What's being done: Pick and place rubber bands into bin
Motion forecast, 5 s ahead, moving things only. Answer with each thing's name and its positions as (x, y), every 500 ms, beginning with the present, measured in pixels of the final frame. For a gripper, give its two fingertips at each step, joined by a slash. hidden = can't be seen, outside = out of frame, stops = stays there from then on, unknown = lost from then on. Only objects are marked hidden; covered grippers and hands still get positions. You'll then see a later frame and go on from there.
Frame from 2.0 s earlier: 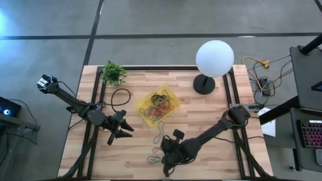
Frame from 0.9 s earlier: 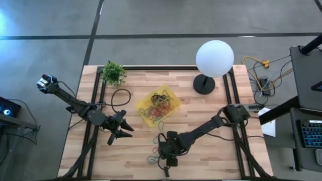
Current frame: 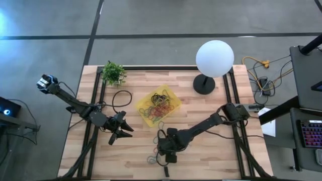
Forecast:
red rubber band: (158, 150) (156, 147) (156, 146) hidden hidden (157, 111) stops
robot's left gripper: (133, 132)/(132, 136) (134, 132)/(132, 136) (133, 132)/(132, 136) (134, 132)/(132, 136) (134, 131)/(133, 135) (135, 129)/(134, 134) (135, 129)/(134, 133) (135, 129)/(134, 133) (139, 131)/(138, 136) (150, 147)/(149, 152) (149, 152)/(148, 157)
robot's right gripper: (167, 149)/(168, 143) (167, 147)/(168, 143) (167, 141)/(167, 141) (167, 134)/(167, 134) (166, 111)/(166, 111) (163, 94)/(163, 94) (162, 98)/(162, 97) (159, 109)/(161, 104) (164, 131)/(164, 125) (176, 141)/(176, 137) (186, 144)/(186, 140)

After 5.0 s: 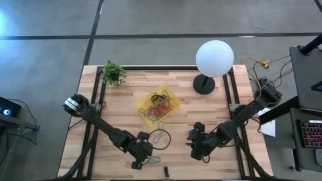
green rubber band: (154, 160) hidden hidden hidden hidden hidden hidden hidden hidden hidden (147, 110)
robot's left gripper: (149, 152)/(148, 157) (155, 157)/(154, 162) (154, 157)/(154, 162) (153, 158)/(152, 163) (153, 159)/(153, 159) (161, 149)/(161, 149) (164, 129)/(164, 129) (162, 112)/(162, 112) (154, 99)/(154, 99) (148, 105)/(148, 107) (148, 99)/(149, 106)
robot's right gripper: (186, 144)/(186, 140) (187, 145)/(188, 139) (188, 146)/(189, 140) (189, 147)/(190, 141) (189, 147)/(189, 140) (189, 146)/(189, 140) (188, 146)/(189, 140) (188, 145)/(189, 140) (187, 144)/(188, 139) (182, 140)/(184, 135) (173, 143)/(174, 138)

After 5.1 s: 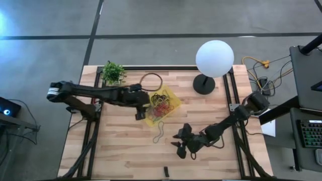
grey-blue rubber band: (159, 132) (159, 132) (159, 132) hidden (180, 142) (180, 142) (180, 142) hidden hidden hidden hidden
robot's left gripper: (147, 99)/(148, 106) (139, 103)/(140, 111) (133, 106)/(134, 113) (133, 104)/(134, 111) (135, 103)/(137, 110) stops
robot's right gripper: (171, 142)/(173, 137) (158, 138)/(160, 132) (154, 140)/(155, 136) (171, 143)/(172, 140) (177, 140)/(178, 136) (177, 138)/(179, 131) (179, 139)/(179, 131) (179, 142)/(178, 134) (182, 140)/(181, 138) (181, 138)/(181, 138) (172, 134)/(172, 134)

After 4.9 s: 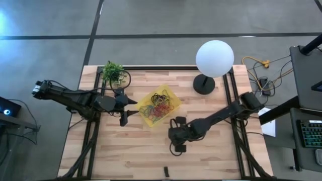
robot's left gripper: (137, 103)/(139, 110) (138, 102)/(139, 109) (138, 101)/(140, 109) (139, 102)/(140, 110) (144, 101)/(144, 109) (139, 95)/(140, 103) (129, 94)/(130, 102) (124, 98)/(124, 106) (125, 101)/(125, 108) (128, 104)/(128, 111) (130, 105)/(130, 112)
robot's right gripper: (175, 135)/(175, 135) (163, 121)/(163, 121) (162, 100)/(162, 100) (159, 101)/(160, 98) (161, 103)/(162, 97) (197, 102)/(197, 97) (205, 103)/(205, 100) (204, 102)/(204, 100) (205, 104)/(204, 102) (202, 109)/(201, 107) (199, 111)/(199, 110)

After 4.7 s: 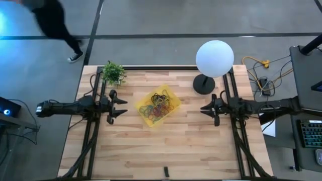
robot's right gripper: (200, 111)/(200, 109) (199, 107)/(199, 106) (199, 105)/(200, 103) (203, 105)/(203, 103) stops

